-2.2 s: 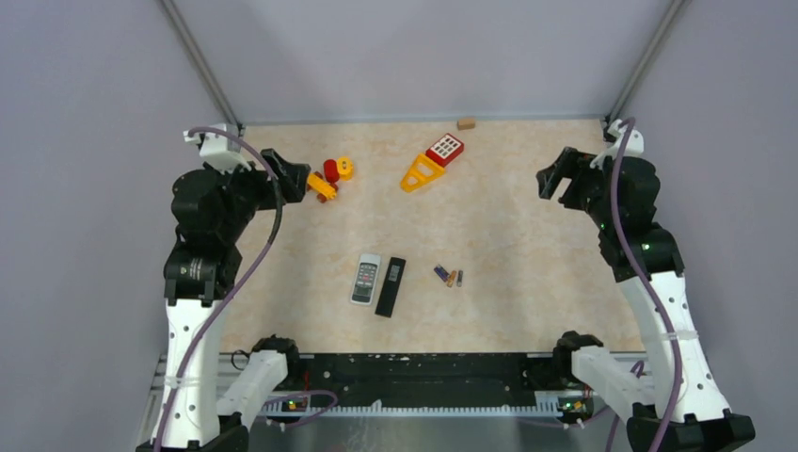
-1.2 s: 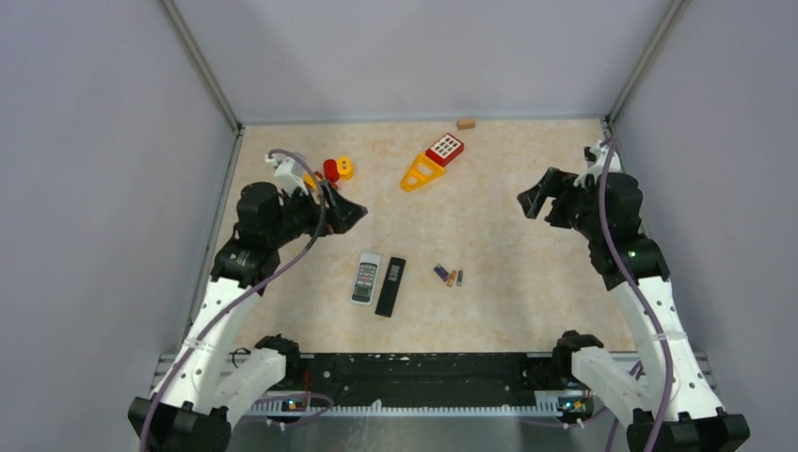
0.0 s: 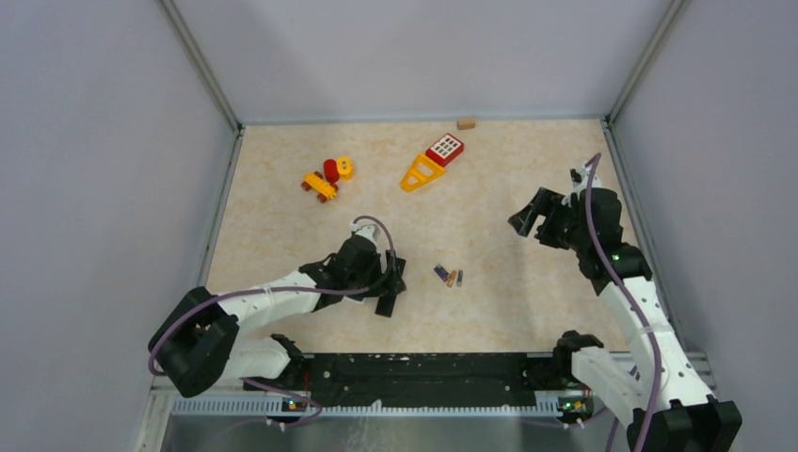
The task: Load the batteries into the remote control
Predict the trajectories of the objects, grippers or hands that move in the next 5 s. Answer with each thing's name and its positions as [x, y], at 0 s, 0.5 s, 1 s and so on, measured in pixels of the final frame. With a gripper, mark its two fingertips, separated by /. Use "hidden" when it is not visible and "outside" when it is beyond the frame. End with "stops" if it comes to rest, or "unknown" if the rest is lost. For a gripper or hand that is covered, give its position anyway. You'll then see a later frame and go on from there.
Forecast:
black remote control: [390, 287] [390, 287] [397, 271] [414, 241] [424, 233] [423, 232] [411, 225] [403, 224] [402, 226] [401, 223] [401, 218]
black battery cover: [387, 305] [387, 305] [394, 289] [412, 260] [423, 254] [424, 254] [416, 251] [412, 251] [413, 253] [414, 249] [416, 242]
robot's left gripper: [377, 288]/[404, 287] [385, 280]/[407, 283] [391, 270]/[405, 272] [410, 233]/[424, 231] [419, 229]/[432, 226] [407, 233]/[436, 226] [408, 218]/[419, 219] [413, 225]/[412, 227] [412, 225]/[412, 225] [412, 222]/[412, 223] [412, 211]/[412, 211]
robot's right gripper: [512, 219]/[537, 227] [511, 222]/[536, 230] [496, 238]/[517, 244] [443, 261]/[460, 260] [407, 259]/[420, 258] [415, 252]/[418, 252] [407, 245]/[409, 244] [406, 247]/[407, 246] [404, 251]/[404, 250] [404, 252]/[405, 250] [407, 242]/[416, 239]

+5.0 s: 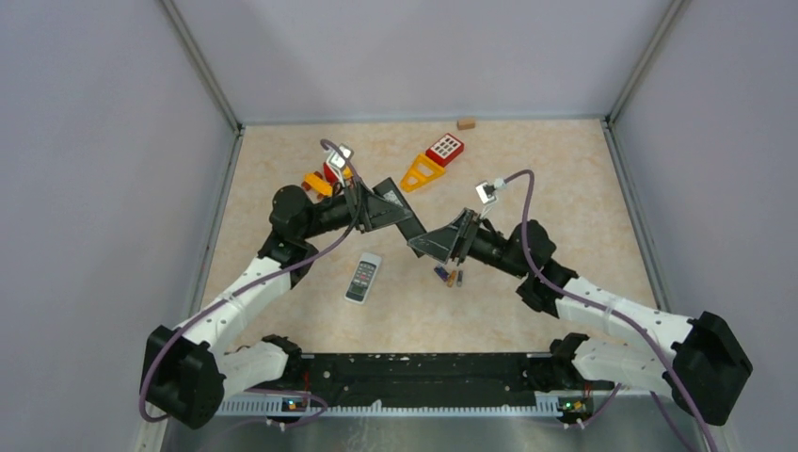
black battery cover: [416, 241] [420, 240] [424, 240] [424, 237] [423, 233] [422, 231] [421, 230] [419, 230] [424, 223] [456, 233] [496, 259]
robot's left gripper: [411, 211]/[411, 210] [410, 201]/[410, 200] [411, 206]/[411, 204] [414, 212]/[414, 210] [409, 205]/[409, 203] [407, 202]/[408, 201] [407, 203]/[409, 202] [404, 205]/[407, 204] [403, 207]/[405, 207] [392, 209]/[395, 209] [395, 216]/[398, 216]
robot's right gripper: [409, 239]/[417, 237] [408, 212]/[410, 216] [414, 218]/[415, 218] [417, 225]/[418, 225] [416, 223]/[420, 231] [423, 230]/[426, 238] [423, 232]/[425, 235] [422, 236]/[424, 239] [422, 226]/[422, 228] [468, 228]/[469, 230] [495, 265]/[497, 268]

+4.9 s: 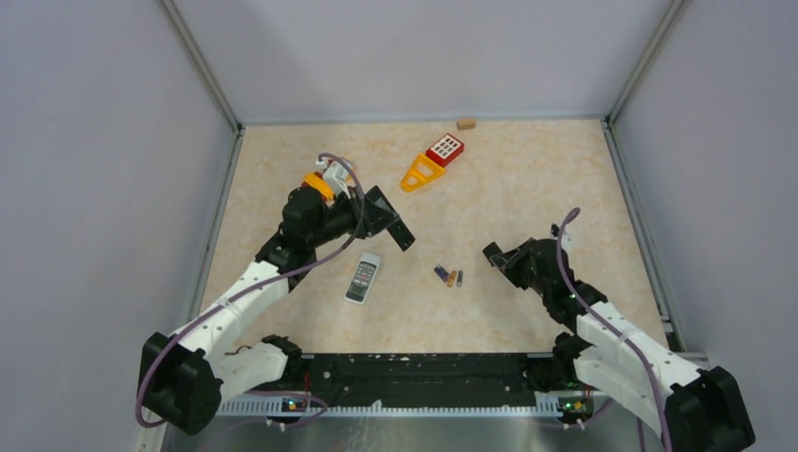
black remote control: [390, 218] [390, 223] [399, 228] [413, 236] [413, 236] [411, 227] [399, 222] [377, 222] stops
black battery cover: [496, 256] [495, 271] stops
robot's left gripper: [395, 215]/[398, 215] [396, 220]/[399, 220] [402, 223]/[404, 224] [423, 234]/[423, 235] [422, 233]/[422, 237] [419, 216]/[419, 221] [404, 209]/[406, 210] [378, 212]/[381, 212] stops
robot's right gripper: [495, 258]/[497, 261] [498, 274]/[511, 287] [479, 250]/[495, 257] [425, 264]/[432, 248] [420, 258]/[421, 257] [419, 252]/[419, 251] [422, 252]/[430, 246] [456, 262]/[463, 263] [453, 273]/[461, 273] [449, 276]/[452, 276] [449, 276]/[453, 277]

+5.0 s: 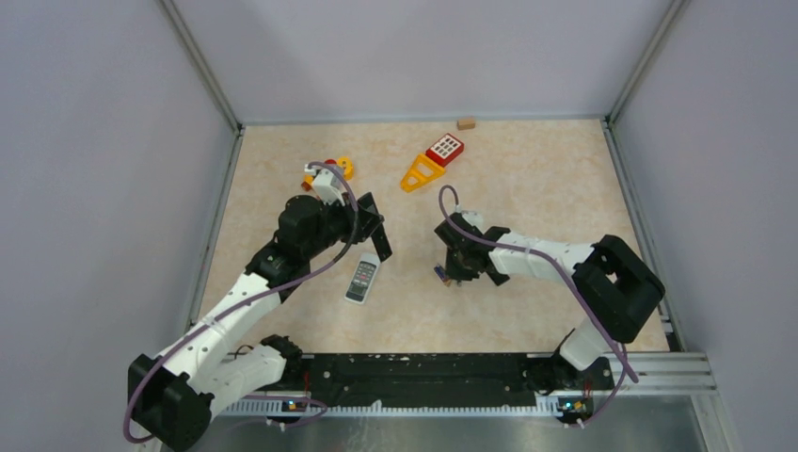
black remote control: [375, 226] [376, 226] [383, 226] [411, 223] [418, 216] [418, 212] [417, 212] [417, 213] [416, 212] [414, 210] [412, 206]
orange battery: [451, 278] [451, 277] hidden [439, 214] [429, 222] [426, 225] stops
robot's left gripper: [378, 217]/[381, 217] [378, 217]/[382, 217] [387, 217]/[390, 217] [417, 212]/[419, 212] [424, 203]/[424, 202] [423, 198]/[424, 197] [423, 199]/[424, 198] [423, 200]/[424, 199] [423, 199]/[423, 198] [421, 197]/[421, 196] [417, 193]/[417, 193]
robot's right gripper: [449, 276]/[452, 276] [448, 276]/[454, 276] [451, 265]/[452, 265] [442, 211]/[443, 210] [428, 220]/[429, 219] [423, 225]/[424, 224] [423, 227]/[425, 226] [422, 232]/[426, 228] [424, 229]/[427, 226] [424, 225]/[431, 221] [429, 215]/[452, 208]

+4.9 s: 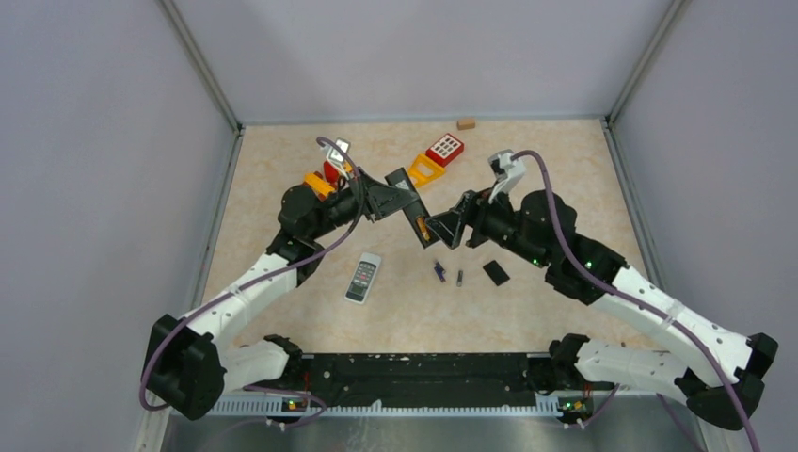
robot's right gripper: [427, 218]/[448, 210] [428, 221]/[442, 232] [432, 207]/[437, 219] [417, 208]/[424, 220] [411, 211]/[416, 221] [411, 212]/[414, 219] [411, 214]/[413, 218] [411, 212]/[416, 220] [425, 207]/[432, 217] [421, 215]/[428, 223] [419, 218]/[421, 221]

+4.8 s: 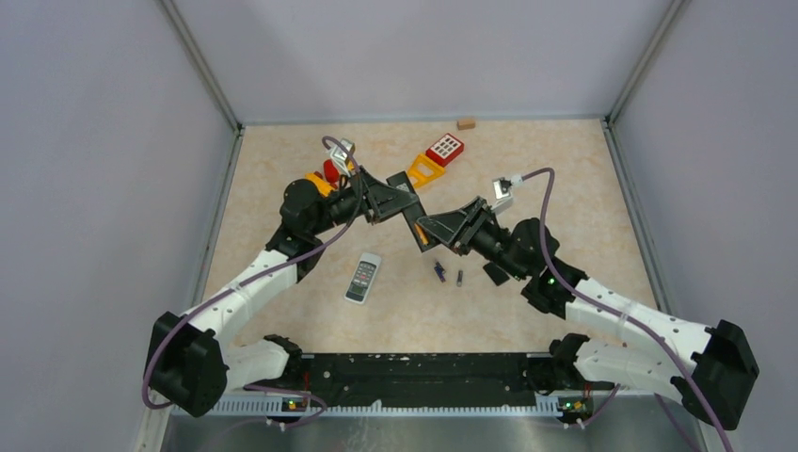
black remote control: [414, 212] [405, 213] [382, 215] [372, 217] [371, 218] [359, 214] [351, 212] [348, 213] [340, 210] [330, 205] [330, 201]
orange battery: [421, 235] [413, 235] [392, 236] [382, 237] [382, 238] [372, 233] [365, 229] [363, 230] [355, 228] [345, 223] [344, 219]
robot's left gripper: [418, 197]/[418, 196] [417, 197]/[417, 196] [393, 204]/[395, 203] [371, 208]/[374, 208] [374, 207]/[377, 207] [364, 202]/[367, 203] [347, 198]/[350, 198] [349, 199]/[352, 199] [330, 194]/[334, 193] [330, 190]/[334, 188] [328, 185]/[332, 184]
robot's right gripper: [419, 218]/[422, 222] [419, 215]/[427, 224] [454, 222]/[467, 227] [460, 256]/[473, 257] [434, 265]/[443, 263] [432, 265]/[439, 264] [434, 273]/[441, 272] [435, 277]/[436, 277] [428, 285]/[428, 284] [436, 294]/[439, 285] [420, 280]/[433, 273]

